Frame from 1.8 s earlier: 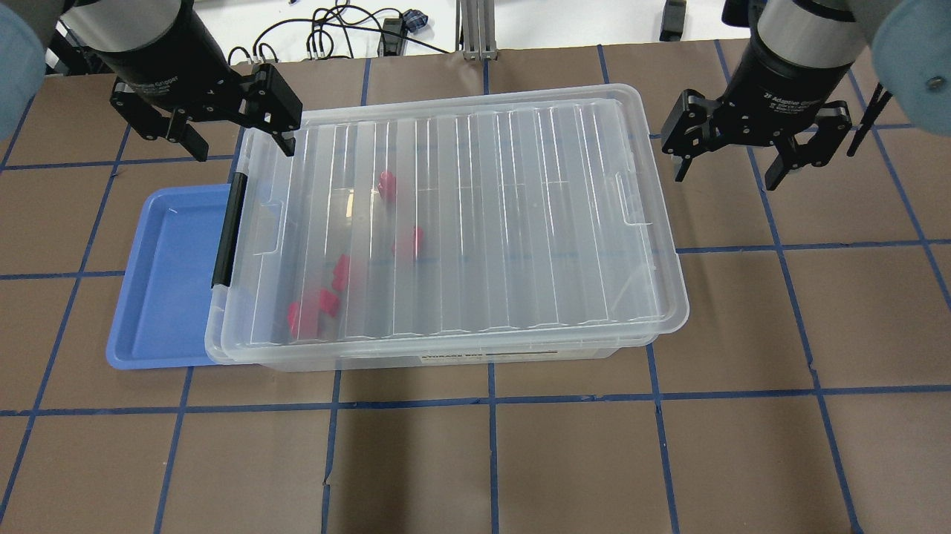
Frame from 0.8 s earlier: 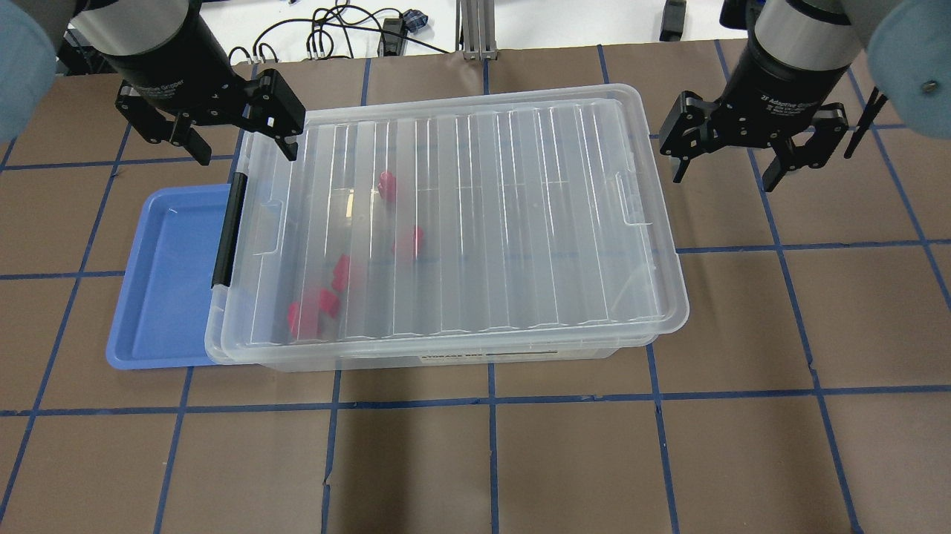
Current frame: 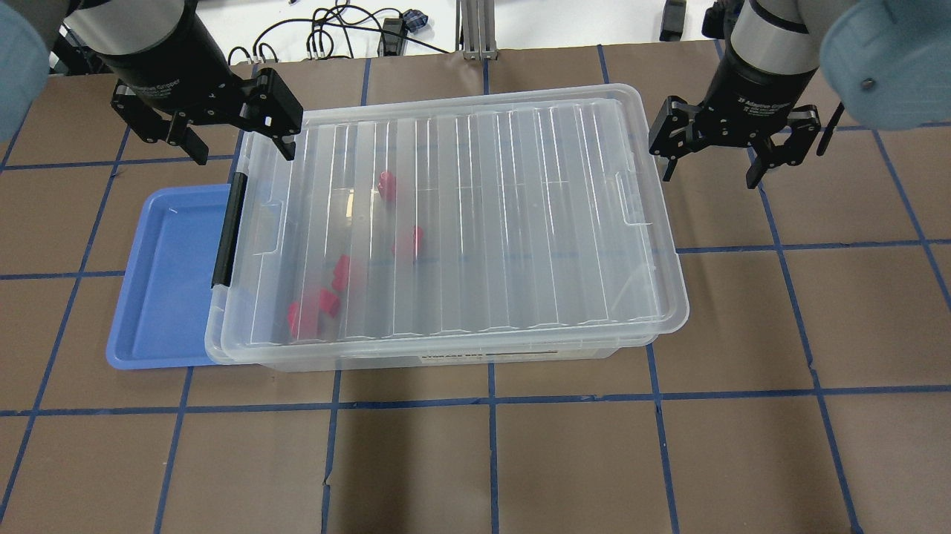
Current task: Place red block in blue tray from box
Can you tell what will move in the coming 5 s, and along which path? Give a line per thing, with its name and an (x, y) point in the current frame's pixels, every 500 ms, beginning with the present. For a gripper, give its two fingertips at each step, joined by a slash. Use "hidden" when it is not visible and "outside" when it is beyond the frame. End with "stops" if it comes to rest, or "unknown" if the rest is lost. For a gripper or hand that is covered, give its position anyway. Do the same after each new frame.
clear plastic box lid: (449, 221) (449, 221) (449, 221) (449, 221) (449, 221) (449, 221) (470, 220) (507, 217) (537, 216) (565, 215) (593, 214)
robot's right gripper: (668, 175)/(745, 182) (658, 175)/(730, 182) (650, 191)/(718, 197) (647, 199)/(713, 205) (645, 204)/(711, 209) (647, 204)/(711, 209) (667, 200)/(733, 205) (703, 193)/(768, 196) (733, 190)/(799, 189) (765, 189)/(831, 185) (791, 188)/(857, 180)

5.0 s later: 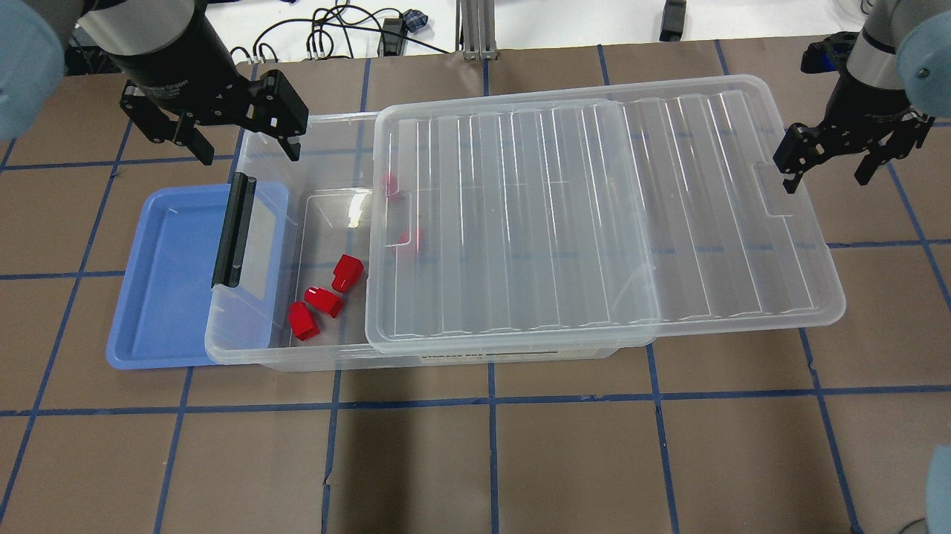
clear plastic box lid: (593, 214) (604, 213) (615, 212) stops
red block: (346, 273) (346, 273) (346, 273) (346, 273) (346, 273) (346, 273) (345, 274) (344, 268) (320, 231) (281, 188) (187, 193)
robot's left gripper: (215, 158)/(294, 153) (224, 172)/(300, 167) (271, 203)/(334, 200) (296, 235)/(353, 236) (310, 255)/(363, 258) (320, 263)/(370, 266) (329, 274)/(367, 277) (338, 271)/(360, 272) (330, 239)/(350, 239) (279, 189)/(303, 188) (175, 197)/(199, 191)
robot's right gripper: (791, 188)/(857, 180) (803, 188)/(869, 180) (814, 189)/(880, 179) (818, 188)/(885, 178) (819, 186)/(886, 175) (822, 179)/(890, 169) (839, 156)/(913, 144) (857, 138)/(938, 124) (844, 150)/(924, 137) (844, 155)/(925, 143) (842, 160)/(921, 148)

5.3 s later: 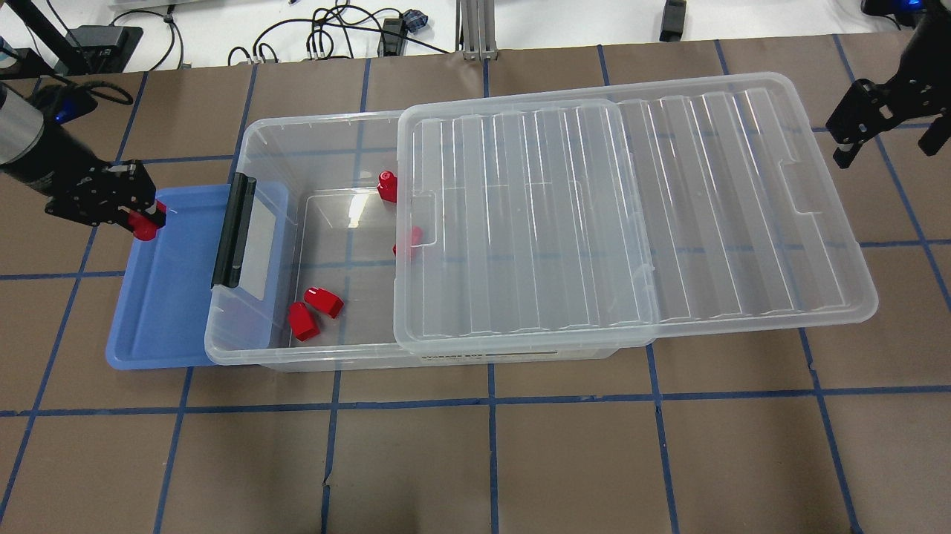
red block: (146, 221) (167, 252) (181, 263) (195, 274) stops
robot's left gripper: (144, 227)/(164, 220) (162, 258)/(179, 252) (174, 266)/(190, 261) (164, 260)/(187, 253) (138, 243)/(193, 233) (149, 216)/(213, 211) (183, 214)/(256, 210) (174, 194)/(254, 188) (182, 169)/(265, 166) (193, 146)/(277, 143) (207, 170)/(288, 169)
robot's right gripper: (842, 162)/(921, 150) (842, 164)/(921, 152) (841, 162)/(920, 151) (841, 161)/(920, 150) (841, 162)/(920, 151) (848, 161)/(927, 150) (869, 167)/(947, 161) (871, 173)/(946, 170) (856, 183)/(926, 180) (846, 191)/(913, 189) (840, 193)/(907, 192)

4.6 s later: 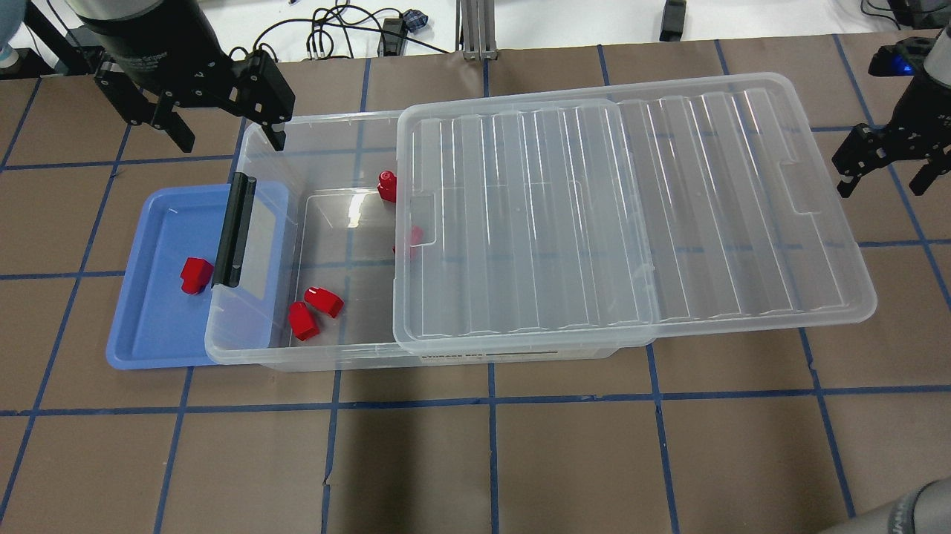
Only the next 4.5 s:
clear plastic box lid: (621, 211) (606, 211) (590, 211) (559, 213) (513, 217) (464, 220) (448, 222) stops
robot's left gripper: (195, 147)/(278, 145) (209, 172)/(289, 171) (215, 168)/(293, 166) (211, 172)/(288, 170) (211, 173)/(288, 171) (210, 173)/(287, 170) (211, 174)/(288, 172) (211, 174)/(288, 171) (209, 172)/(286, 170) (205, 167)/(283, 165)
robot's right gripper: (845, 192)/(912, 190) (839, 193)/(906, 192) (820, 192)/(887, 192) (775, 191)/(843, 193) (725, 188)/(792, 194) (682, 190)/(748, 197) (667, 191)/(732, 198) (671, 179)/(739, 185) (691, 152)/(770, 162) (678, 180)/(760, 190)

